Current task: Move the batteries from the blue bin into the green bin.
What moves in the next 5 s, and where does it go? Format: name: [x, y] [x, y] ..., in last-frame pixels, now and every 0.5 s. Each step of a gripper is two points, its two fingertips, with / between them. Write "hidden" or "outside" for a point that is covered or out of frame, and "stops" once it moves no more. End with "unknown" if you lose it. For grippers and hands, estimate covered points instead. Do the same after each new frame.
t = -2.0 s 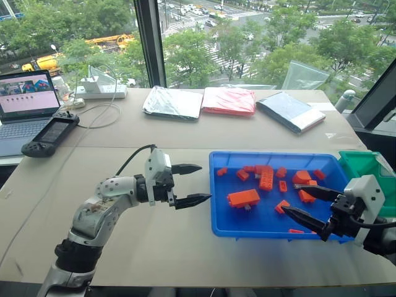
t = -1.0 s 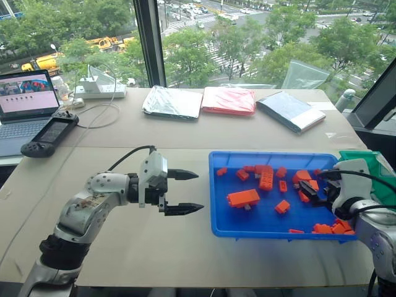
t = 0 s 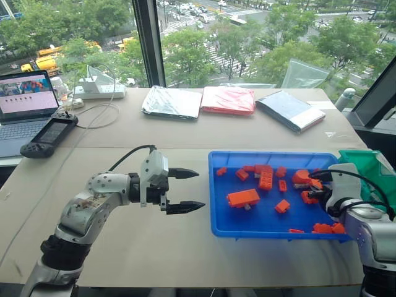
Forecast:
grey battery: [301, 185] [301, 185] [301, 185] [301, 185] [301, 185] [308, 182] [340, 168] [373, 172] [368, 183] hidden [368, 183]
small orange brick: [316, 184] [333, 204] [320, 215] stops
right gripper: [308, 194]/[317, 185] [327, 207]/[341, 204] [306, 194]/[337, 189] [289, 187]/[310, 182] [286, 181]/[307, 180] [294, 178]/[311, 178] [323, 164]/[344, 164] [369, 166]/[381, 169] [362, 157]/[381, 161] [295, 148]/[325, 141] [259, 171]/[280, 167]

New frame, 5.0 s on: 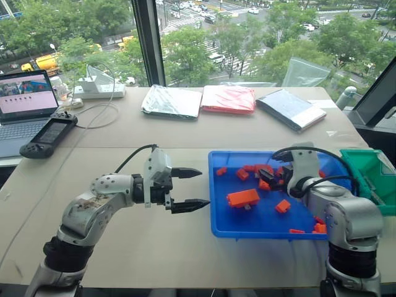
grey battery: [262, 176] [262, 176] [262, 176] [262, 176] [262, 176] [262, 176] [260, 176] [262, 178] [303, 139] [373, 163] [370, 191]
long orange studded brick: [265, 179] [264, 179] [263, 177] [304, 167] [301, 183] hidden hidden hidden [298, 194] stops
orange rectangular brick: [262, 169] [262, 169] [262, 169] [262, 169] [262, 169] [261, 168] [266, 168] [306, 176] [317, 188] stops
right gripper: [259, 171]/[280, 167] [250, 182]/[271, 176] [258, 184]/[270, 178] [297, 175]/[311, 171] [282, 176]/[304, 172] [246, 172]/[267, 170] [246, 173]/[264, 172] [255, 176]/[264, 176] [293, 130]/[303, 134] [368, 163]/[377, 161] [364, 143]/[375, 129]

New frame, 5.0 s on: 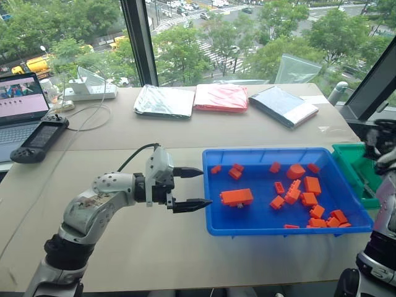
long orange studded brick: [298, 194] [298, 194] hidden [298, 195] [299, 197] [299, 197] [299, 197] [299, 197] [299, 197] hidden [303, 201]
large orange brick: [238, 199] [238, 199] [239, 198] [240, 198] [241, 196] [241, 196] [242, 193] [246, 181] [287, 176] hidden hidden
left gripper: [204, 173]/[213, 201] [200, 178]/[206, 208] [199, 180]/[205, 210] [199, 180]/[206, 209] [199, 179]/[206, 209] [199, 179]/[207, 208] stops
right gripper: [364, 143]/[375, 129] [270, 193]/[276, 166] [245, 209]/[247, 184] [243, 202]/[244, 186] [257, 182]/[257, 176] [246, 197]/[249, 178] [241, 203]/[245, 178] [243, 189]/[250, 173] [282, 170]/[296, 157] [232, 212]/[241, 190] [238, 209]/[244, 187]

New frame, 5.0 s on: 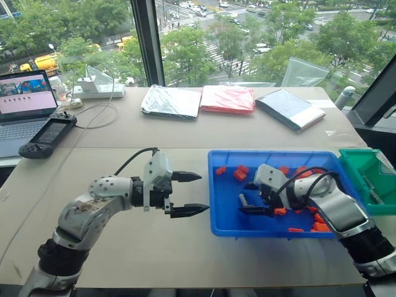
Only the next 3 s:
grey battery: [243, 200] [244, 199] [246, 197] [276, 184] [369, 168] [369, 187] hidden
right gripper: [238, 209]/[244, 187] [240, 205]/[246, 190] [242, 201]/[248, 192] [271, 186]/[278, 180] [358, 161]/[372, 150] [356, 164]/[363, 147] [275, 198]/[292, 177]

